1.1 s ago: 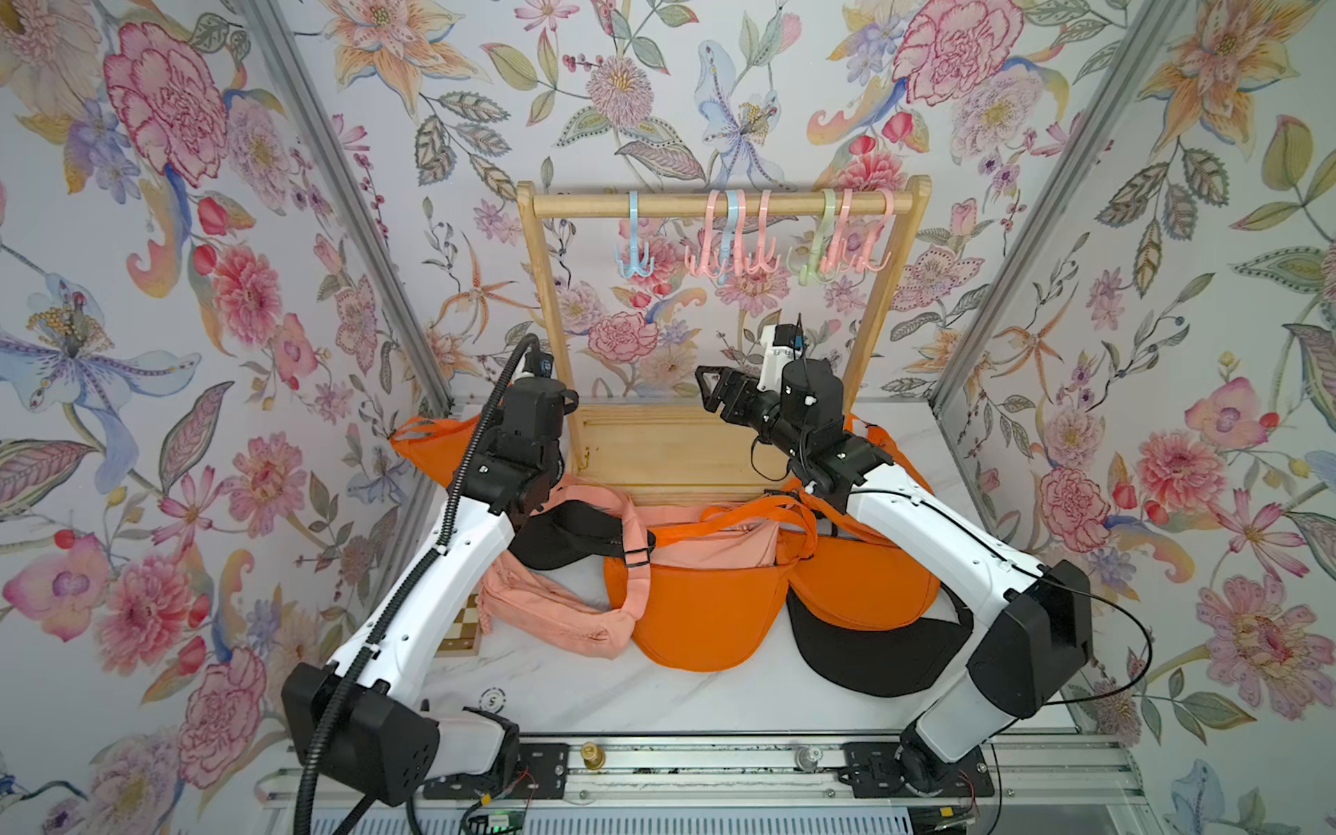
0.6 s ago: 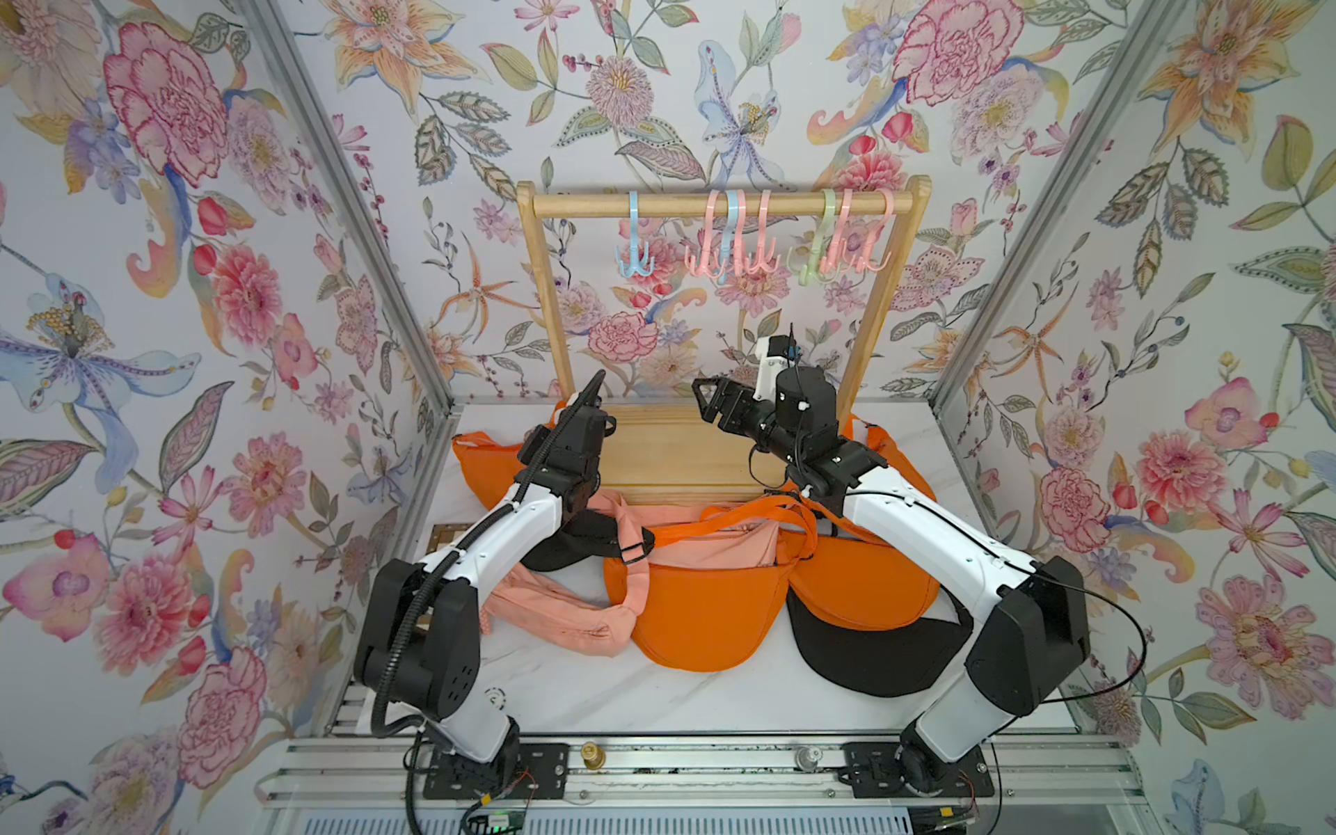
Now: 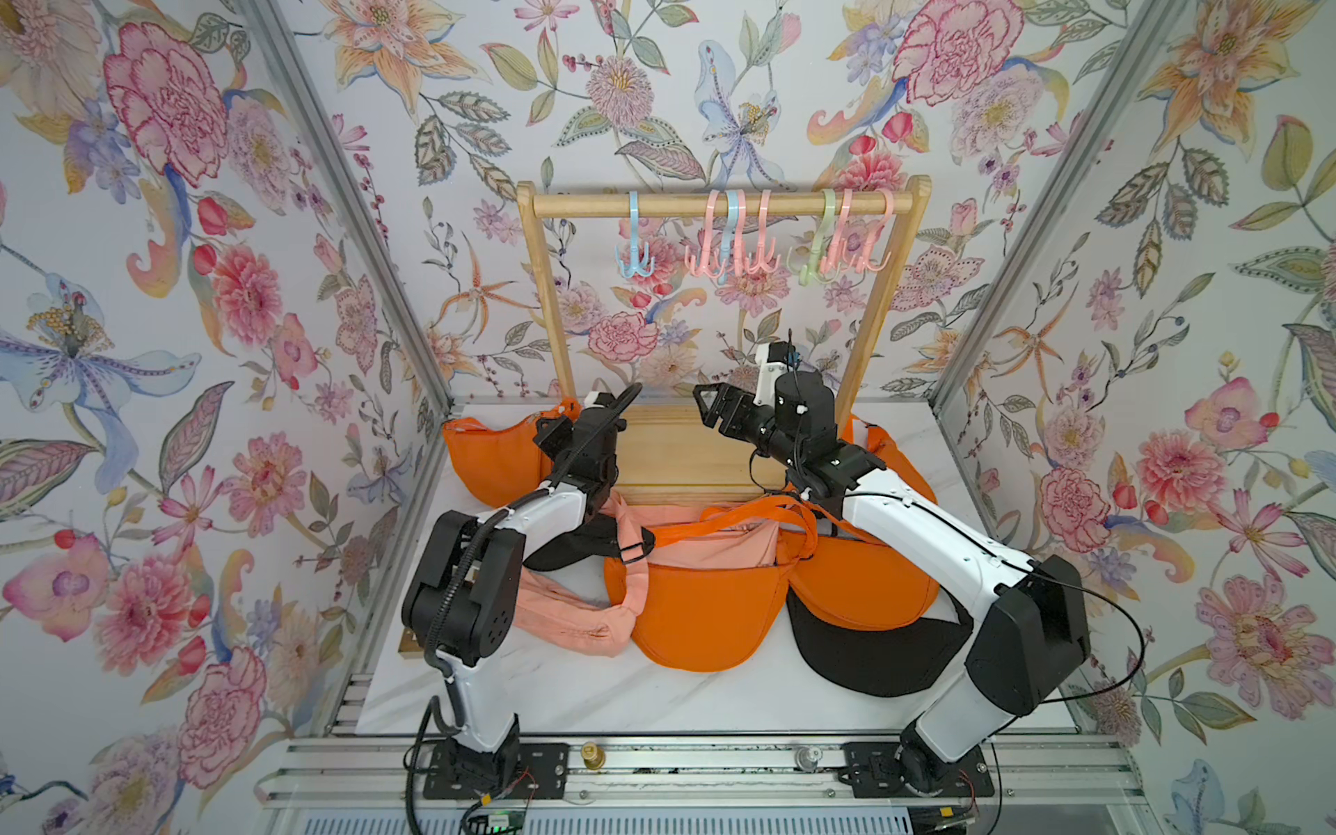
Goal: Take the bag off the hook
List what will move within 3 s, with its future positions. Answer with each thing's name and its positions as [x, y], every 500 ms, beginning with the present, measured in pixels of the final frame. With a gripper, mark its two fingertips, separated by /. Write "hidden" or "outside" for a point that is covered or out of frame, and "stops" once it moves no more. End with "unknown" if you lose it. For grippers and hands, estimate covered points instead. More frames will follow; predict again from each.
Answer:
robot's left gripper: [540, 422]/[542, 424] [545, 428]/[565, 450] [522, 412]/[575, 427] [477, 478]/[545, 473] [440, 545]/[501, 527] [467, 532]/[523, 523] [466, 516]/[522, 507]
robot's right gripper: [696, 389]/[730, 400] [699, 396]/[732, 407] [706, 396]/[742, 406] [825, 390]/[884, 400] [853, 516]/[909, 518] [873, 512]/[927, 521] [854, 515]/[906, 517]

